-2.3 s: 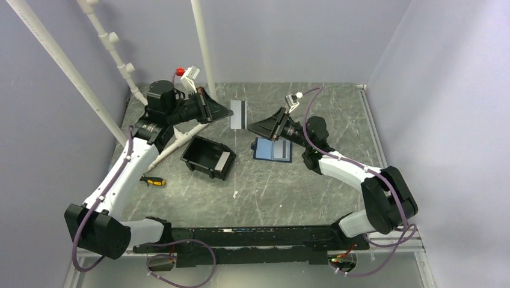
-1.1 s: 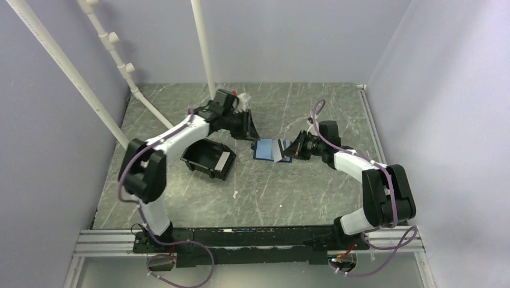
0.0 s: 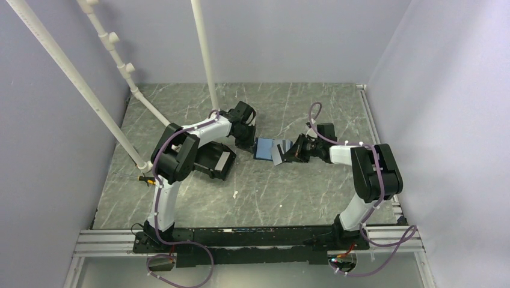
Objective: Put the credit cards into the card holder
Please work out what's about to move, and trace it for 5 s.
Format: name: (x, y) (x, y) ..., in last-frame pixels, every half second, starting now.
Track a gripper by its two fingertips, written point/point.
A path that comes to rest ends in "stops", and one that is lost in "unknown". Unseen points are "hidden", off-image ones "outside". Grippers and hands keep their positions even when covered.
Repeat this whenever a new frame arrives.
silver card with black stripe: (278, 154) (277, 150) (274, 149) (271, 147) (271, 147) (272, 149) (270, 149) (270, 149) (269, 149) stops
robot's left gripper: (254, 152)/(254, 152) (254, 152)/(254, 152) (254, 152)/(254, 152) (256, 153)/(256, 153) (253, 153)/(257, 153) (257, 148)/(258, 148) (257, 150)/(257, 150) (256, 149)/(257, 149) (256, 149)/(256, 149) (251, 147)/(255, 148) (265, 146)/(269, 145)
robot's right gripper: (283, 157)/(283, 157) (281, 153)/(281, 153) (279, 151)/(279, 151) (276, 149)/(276, 149) (277, 150)/(280, 151) (276, 145)/(282, 146) (265, 148)/(270, 148) (266, 148)/(275, 148) (262, 148)/(272, 147) (268, 144)/(274, 144) (268, 151)/(268, 151)

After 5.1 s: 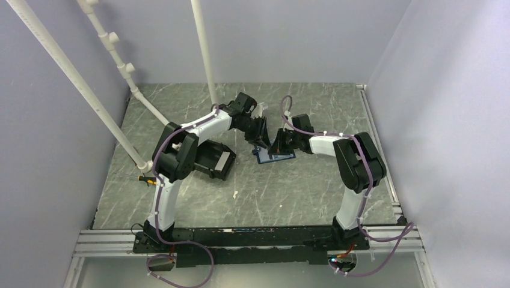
robot's left gripper: (267, 147)/(271, 146) (256, 156)/(262, 156) (255, 157)/(262, 156) (258, 152)/(265, 151) (259, 151)/(267, 150) (258, 153)/(266, 152) (258, 155)/(266, 154) (260, 154)/(265, 153) (263, 150)/(267, 150) (266, 146)/(269, 145) (269, 145)/(272, 145)

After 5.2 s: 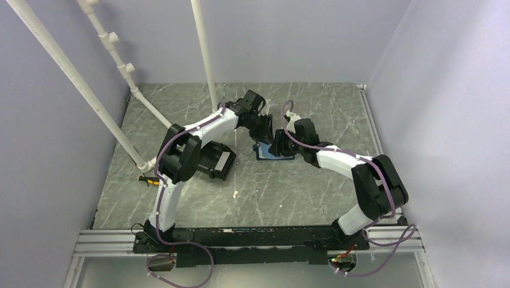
robot's left gripper: (270, 143)/(274, 143) (270, 144)/(276, 144) (265, 140)/(274, 140) (263, 136)/(271, 136) (272, 140)/(274, 140) (265, 149)/(267, 148) (229, 140)/(243, 140) (214, 160)/(230, 157) (217, 162)/(231, 159) (220, 162)/(229, 159) (223, 160)/(225, 159)
robot's right gripper: (269, 150)/(277, 149) (274, 149)/(276, 149) (273, 148)/(279, 148) (275, 149)/(281, 149) (276, 149)/(282, 149) (289, 151)/(298, 151) (252, 148)/(264, 150) (231, 166)/(238, 169) (229, 167)/(231, 168) (228, 169)/(229, 170) (228, 172)/(229, 172)

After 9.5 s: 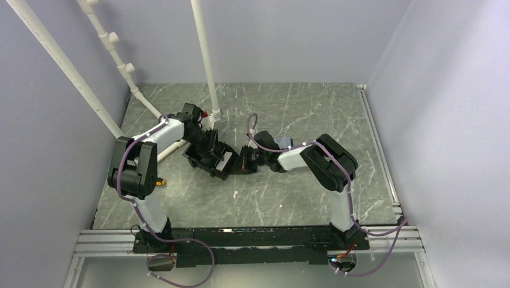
black card: hidden (218, 152) (219, 145) (244, 134) (265, 147) (267, 147) (269, 148) (270, 146) (271, 146) stops
robot's left gripper: (221, 160)/(223, 159) (219, 159)/(220, 158) (214, 147)/(214, 147) (234, 131)/(234, 131) (264, 148)/(264, 148) (266, 147)/(266, 147) (267, 149)/(267, 149) (268, 146)/(268, 146) (269, 147)/(269, 147) stops
robot's right gripper: (230, 172)/(230, 172) (230, 172)/(230, 172) (231, 170)/(233, 171) (256, 149)/(264, 150) (281, 150)/(282, 150) (285, 149)/(285, 150) stops

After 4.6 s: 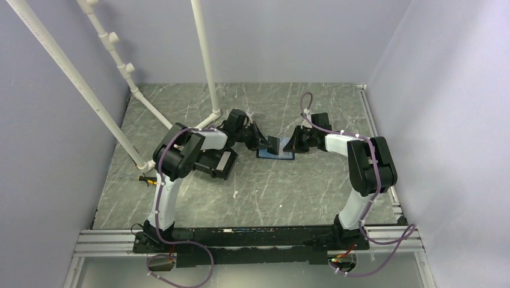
black card: (273, 145) (274, 145) (276, 145) (276, 145) (277, 145) (277, 146) (277, 146) (283, 146) stops
robot's left gripper: (271, 146)/(271, 146) (273, 146)/(273, 146) (275, 146)/(275, 146) (273, 149)/(280, 147) (275, 150)/(283, 150) (265, 146)/(280, 147) (266, 143)/(279, 143) (279, 143)/(291, 144) (276, 149)/(289, 147) (278, 148)/(291, 146) (247, 132)/(261, 132)
robot's right gripper: (284, 150)/(284, 150) (288, 149)/(291, 150) (290, 151)/(290, 151) (290, 150)/(290, 151) (290, 150)/(290, 150) (290, 150)/(290, 150) (290, 149)/(290, 149) (290, 149)/(291, 149) (293, 151)/(296, 152) (292, 151)/(294, 152) (293, 146)/(301, 148)

